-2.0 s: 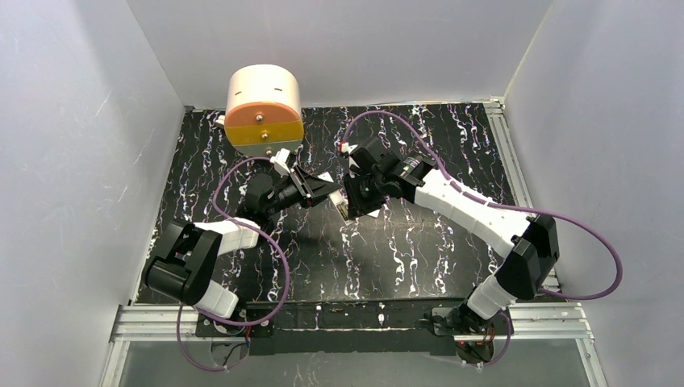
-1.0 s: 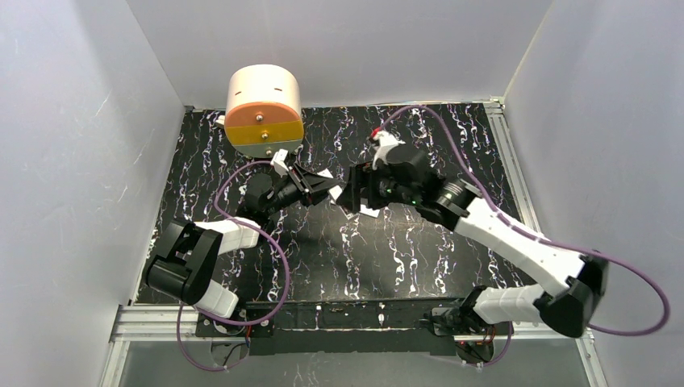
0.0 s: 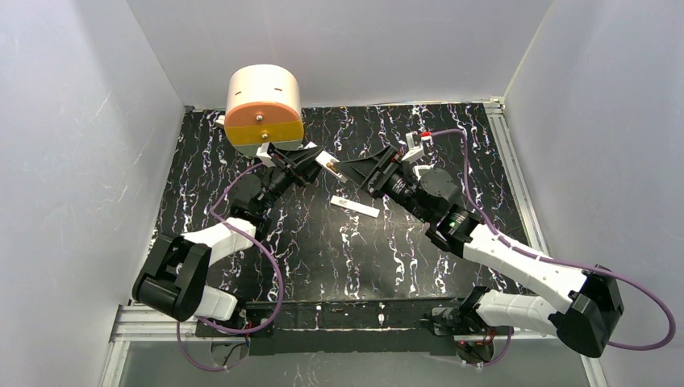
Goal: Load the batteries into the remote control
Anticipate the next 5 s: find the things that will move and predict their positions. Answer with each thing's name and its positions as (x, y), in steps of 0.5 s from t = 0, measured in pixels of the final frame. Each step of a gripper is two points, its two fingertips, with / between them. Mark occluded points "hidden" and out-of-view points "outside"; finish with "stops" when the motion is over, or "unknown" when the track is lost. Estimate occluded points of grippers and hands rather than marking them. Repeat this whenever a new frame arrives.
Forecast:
white remote control body: (328, 163) (328, 161) (328, 161) (328, 162) (328, 164) (329, 170) (327, 178) (323, 181) (320, 187) (330, 220) (337, 244)
robot's left gripper: (326, 153)/(323, 149) (326, 152)/(323, 148) (327, 152)/(324, 148) (327, 152)/(324, 148) (326, 151)/(325, 148) (329, 156)/(328, 153) (326, 168)/(326, 165) (325, 172)/(326, 169) (316, 181)/(321, 167) (265, 185)/(283, 167) (256, 192)/(276, 175)
robot's right gripper: (337, 162)/(347, 171) (342, 158)/(345, 168) (339, 162)/(341, 169) (339, 164)/(341, 170) (338, 167)/(346, 179) (336, 171)/(348, 179) (319, 176)/(342, 165) (322, 191)/(336, 180) (324, 195)/(333, 187) (340, 238)/(345, 228) (342, 257)/(345, 247)

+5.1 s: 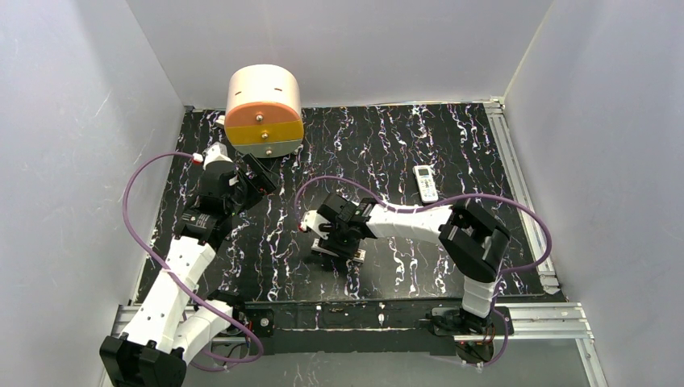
white battery cover: (355, 206) (355, 206) (355, 206) (355, 206) (355, 208) (355, 213) (351, 218) (345, 220) (343, 216) (345, 204) (347, 193)
robot's left gripper: (256, 192)/(276, 175) (257, 193)/(278, 177) (270, 203)/(289, 189) (277, 207)/(295, 193) (282, 210)/(300, 196) (299, 217)/(313, 203) (306, 217)/(316, 205) (319, 215)/(327, 205) (327, 212)/(327, 212) (326, 204)/(326, 204) (327, 179)/(327, 179)
robot's right gripper: (343, 258)/(345, 248) (333, 250)/(341, 228) (341, 212)/(353, 195) (340, 212)/(349, 195) (343, 207)/(347, 200) (345, 214)/(348, 206) (340, 216)/(343, 208) (333, 220)/(336, 213) (330, 220)/(333, 214) (343, 201)/(360, 192) (365, 183)/(372, 199)

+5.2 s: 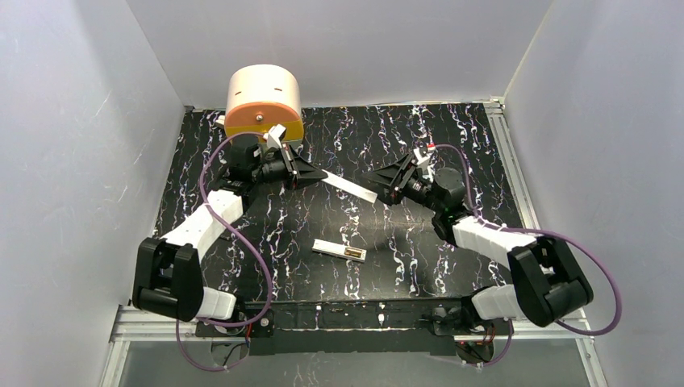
white battery cover: (348, 187) (348, 181) (345, 199) (341, 225) (339, 243) (339, 245) (339, 248) stops
robot's left gripper: (327, 175)/(327, 175) (324, 170)/(324, 170) (321, 179)/(324, 171) (299, 224)/(309, 216) (301, 242)/(309, 234) (307, 243)/(315, 237) (313, 245)/(320, 240) (312, 248)/(318, 244) stops
robot's right gripper: (363, 173)/(363, 185) (362, 178)/(361, 185) (360, 188)/(360, 189) (349, 231)/(350, 231) (349, 242)/(349, 242) (351, 243)/(351, 244) (354, 248)/(354, 249) (353, 251)/(354, 251) (355, 251)/(356, 252) (357, 253)/(363, 256) (366, 253)/(377, 261)

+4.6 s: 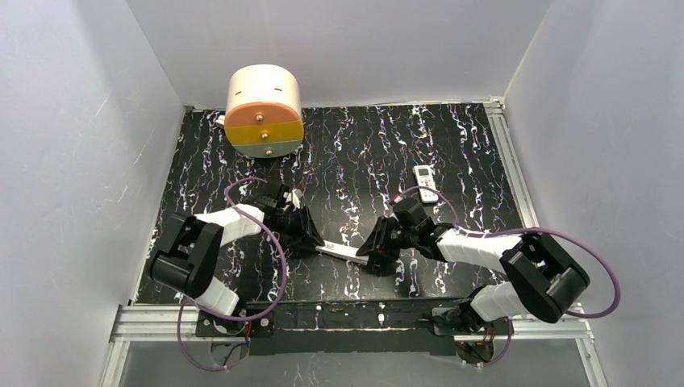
white remote control body: (341, 252) (343, 252) (344, 251) (344, 250) (344, 249) (344, 249) (344, 249) (344, 249) (344, 249) (345, 248) (352, 238)
white battery cover: (341, 250) (343, 251) (344, 251) (344, 250) (344, 249) (344, 249) (344, 249) (344, 249) (344, 249) (345, 248) (352, 238)
robot's left gripper: (317, 249)/(323, 245) (317, 249)/(324, 245) (318, 248)/(324, 245) (320, 248)/(324, 245) (320, 248)/(325, 245) (321, 248)/(325, 245) (321, 248)/(325, 245) (318, 242)/(324, 239) (294, 222)/(315, 214) (259, 218)/(284, 208) (254, 216)/(282, 204)
robot's right gripper: (358, 252)/(364, 257) (368, 255)/(378, 261) (370, 259)/(376, 262) (371, 246)/(383, 251) (372, 251)/(378, 253) (370, 251)/(372, 251) (368, 252)/(370, 253) (367, 244)/(378, 246) (342, 233)/(363, 218) (337, 258)/(350, 237) (344, 250)/(349, 241)

